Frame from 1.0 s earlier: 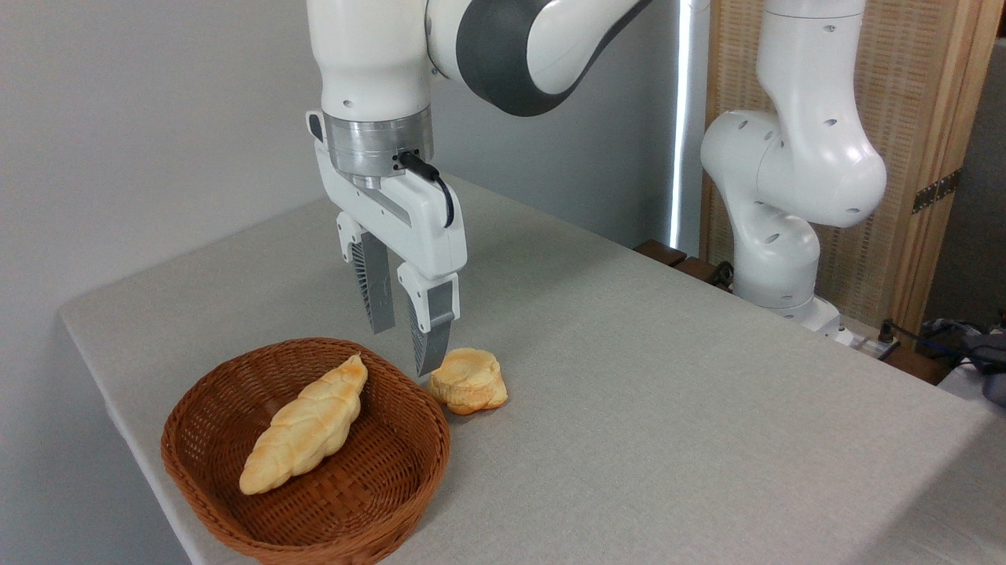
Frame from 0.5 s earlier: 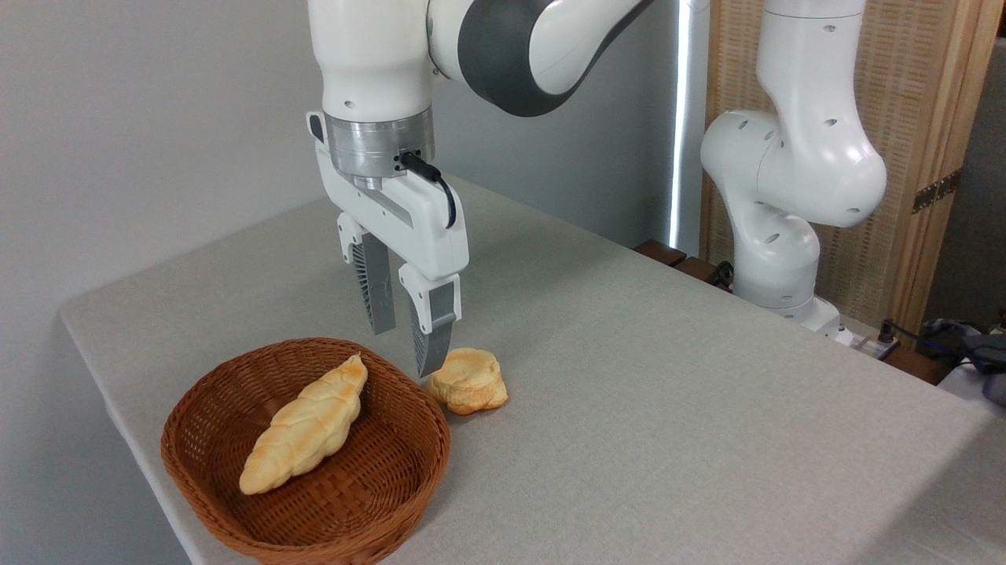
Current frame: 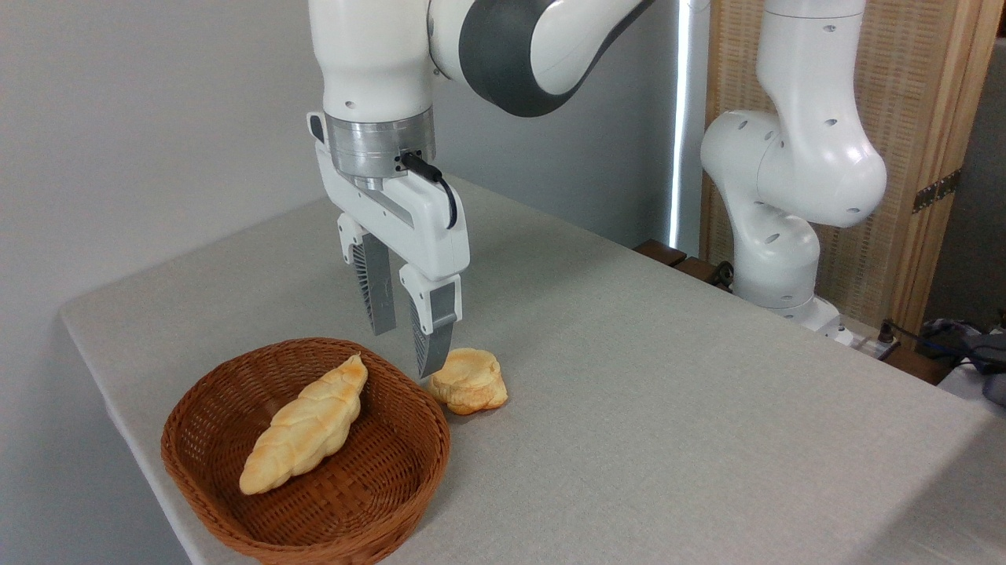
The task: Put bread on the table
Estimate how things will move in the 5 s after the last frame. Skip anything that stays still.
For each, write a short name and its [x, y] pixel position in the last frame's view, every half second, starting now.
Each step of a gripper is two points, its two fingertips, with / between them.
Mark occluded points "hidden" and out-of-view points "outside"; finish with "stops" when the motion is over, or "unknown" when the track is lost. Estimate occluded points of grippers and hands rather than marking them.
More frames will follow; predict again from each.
long braided bread loaf: [307, 427] [307, 427] [306, 427] [305, 429] [304, 431] [303, 432] [303, 432] [302, 433] [300, 432] [283, 420] [317, 371]
robot gripper: [383, 333]/[426, 377] [350, 350]/[403, 386] [319, 368]/[380, 398] [292, 385]/[356, 417] [281, 401]/[344, 432] [289, 412]/[349, 440] [292, 414]/[347, 443] [295, 414]/[343, 441] [294, 413]/[340, 439] [277, 394]/[325, 422] [307, 346]/[358, 372]

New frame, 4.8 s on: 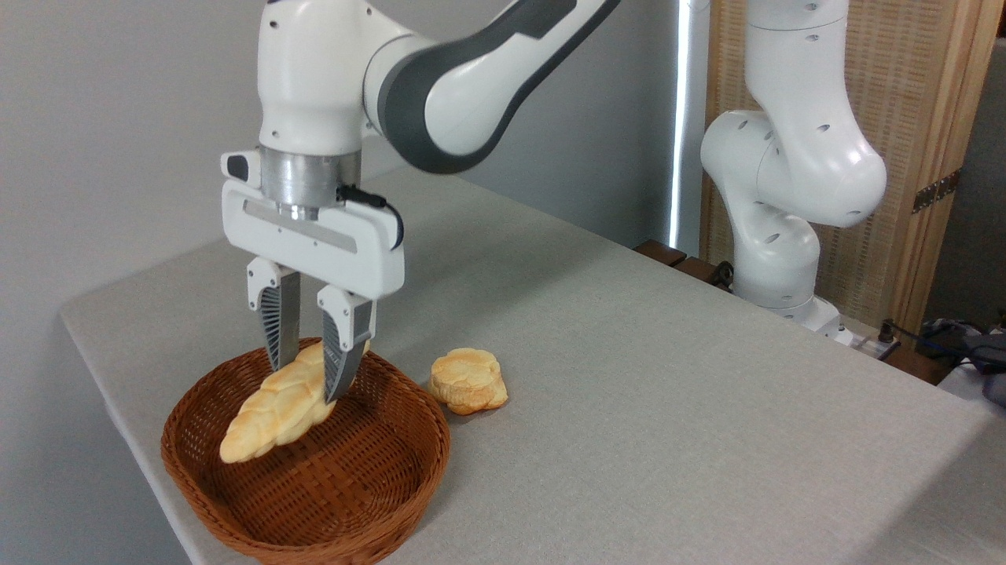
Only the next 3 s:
long braided bread loaf: [288, 400] [360, 328] [414, 301] [437, 302] [441, 320] [443, 327] [445, 333]
robot gripper: [280, 375]/[330, 402] [347, 301]/[399, 326] [401, 278]/[448, 302] [424, 280]/[468, 304] [421, 295]/[466, 320] [398, 295]/[448, 321] [375, 295]/[429, 321]

